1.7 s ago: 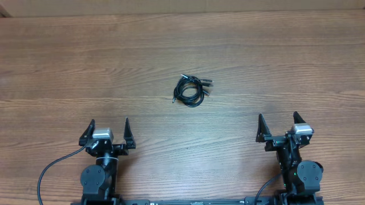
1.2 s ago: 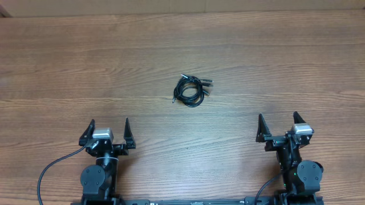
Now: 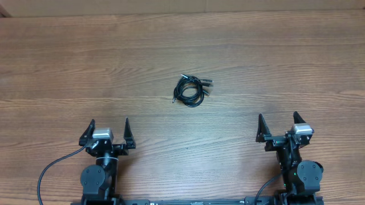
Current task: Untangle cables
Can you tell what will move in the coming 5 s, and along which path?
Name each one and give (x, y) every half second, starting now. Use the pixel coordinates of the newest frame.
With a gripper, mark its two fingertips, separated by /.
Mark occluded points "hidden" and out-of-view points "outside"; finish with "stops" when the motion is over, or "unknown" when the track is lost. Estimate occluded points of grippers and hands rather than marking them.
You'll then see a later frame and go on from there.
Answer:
robot's left gripper: (95, 120)/(126, 119) (95, 120)/(126, 119) (95, 120)/(126, 119) (95, 120)/(126, 119) (95, 120)/(126, 119) (95, 120)/(126, 119) (95, 120)/(126, 119) (95, 120)/(126, 119) (95, 120)/(126, 119) (95, 120)/(126, 119) (115, 120)/(138, 120)
robot's right gripper: (262, 115)/(293, 112) (262, 115)/(293, 112) (262, 115)/(293, 112) (262, 115)/(293, 112) (262, 115)/(293, 112) (262, 115)/(293, 112) (262, 115)/(293, 112) (262, 115)/(293, 112) (262, 115)/(293, 112) (263, 115)/(294, 113) (249, 121)/(273, 110)

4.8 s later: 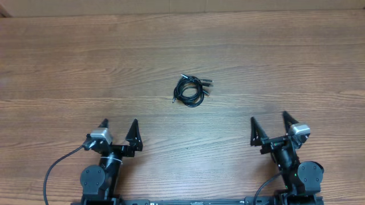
robot's left gripper: (108, 120)/(135, 120) (107, 110)/(133, 116) (88, 110)/(127, 120) (118, 83)/(148, 89) (149, 91)/(169, 84) (151, 109)/(177, 102) (121, 112)/(147, 102) stops
robot's right gripper: (254, 118)/(282, 112) (254, 124)/(278, 107) (267, 126)/(302, 107) (259, 100)/(290, 89) (231, 89)/(249, 88) (203, 95)/(224, 102) (194, 84)/(212, 95) (190, 85)/(204, 97) (192, 90)/(204, 100) (192, 93)/(199, 98) (192, 93)/(199, 99)

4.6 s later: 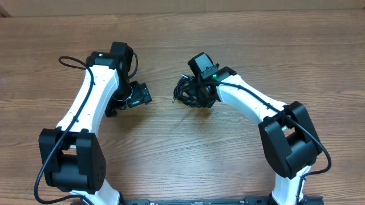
short black cable: (192, 89) (192, 89) (192, 89) (189, 92) (187, 91) (186, 91) (186, 91) (185, 92) (178, 82) (180, 76) (190, 74)
long black cable: (190, 92) (190, 92) (190, 92) (188, 94) (188, 95) (188, 95) (187, 95) (187, 96) (185, 114) (182, 121) (180, 117)
robot's left gripper: (118, 114)/(145, 104) (118, 114)/(145, 104) (119, 114)/(145, 104) (119, 114)/(145, 104) (127, 118)/(153, 105) stops
robot's right gripper: (192, 93)/(199, 99) (193, 94)/(200, 99) (195, 95)/(200, 99) (195, 98)/(195, 98) (182, 61)/(182, 61) (187, 77)/(205, 84) (183, 89)/(197, 95) (183, 91)/(183, 91) (159, 57)/(159, 57) (173, 36)/(173, 36) (195, 14)/(195, 14)

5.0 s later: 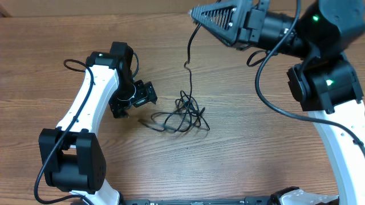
short black cable: (190, 74) (190, 74) (192, 73) (192, 73) (192, 73) (192, 73) (191, 73) (192, 74) (192, 74) (188, 73) (179, 75)
long black cable: (180, 117) (176, 128) (175, 129) (175, 129) (175, 129) (175, 129) (175, 129) (175, 130) (175, 131) (174, 128) (173, 123)
robot's left gripper: (129, 115)/(154, 103) (161, 108)/(178, 105) (170, 97)/(190, 99) (183, 97)/(198, 105) (189, 98)/(193, 100) (186, 97)/(196, 103) (189, 96)/(197, 102) (194, 98)/(195, 99) (195, 99)/(195, 99) (184, 84)/(184, 84) (162, 68)/(163, 68)
robot's right gripper: (195, 14)/(195, 14) (195, 20)/(195, 20) (196, 17)/(196, 17) (195, 17)/(195, 17) (193, 18)/(193, 18) (193, 19)/(193, 19) (193, 20)/(193, 20) (193, 20)/(193, 20) (193, 20)/(193, 20) (224, 17)/(224, 19) (227, 25)/(234, 40)

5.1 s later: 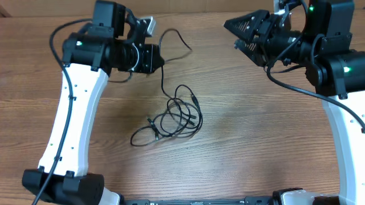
short black cable: (177, 75) (184, 43) (171, 37) (152, 32) (126, 22) (99, 25) (117, 30) (78, 46) (64, 52) stops
long black cable: (172, 122) (171, 92) (179, 124) (181, 123) stops
robot's left gripper: (163, 61)/(163, 61) (166, 12)/(166, 12) outside outside outside outside outside (6, 42)/(25, 22) (28, 65)/(49, 47) (35, 77)/(52, 60) (49, 75)/(58, 66)
robot's right gripper: (226, 28)/(236, 43) (233, 44)/(247, 59) (232, 58)/(248, 73) (231, 66)/(247, 80) (231, 67)/(247, 81) (230, 65)/(247, 79) (231, 70)/(247, 84) (233, 71)/(250, 85) (233, 74)/(251, 88) (234, 78)/(252, 91) (234, 81)/(252, 94)

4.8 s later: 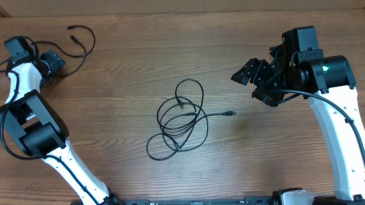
short black cable: (64, 52) (63, 51) (62, 49) (60, 48) (60, 48) (60, 48) (60, 45) stops
robot's left gripper: (44, 77)/(59, 61) (54, 69)/(54, 68) (27, 44)/(31, 35) (42, 69)/(53, 56) (58, 73)/(58, 73) (60, 72)/(60, 72) (65, 61)/(66, 61) (64, 63)/(64, 62) (107, 57)/(117, 45) (165, 90)/(181, 88) (175, 97)/(186, 98)
robot's right gripper: (234, 80)/(252, 93) (234, 82)/(253, 96) (236, 86)/(254, 100) (236, 85)/(255, 100) (236, 86)/(255, 100) (236, 86)/(255, 100) (237, 90)/(256, 104) (233, 85)/(257, 102) (243, 77)/(269, 94) (269, 74)/(296, 93) (288, 77)/(313, 99)

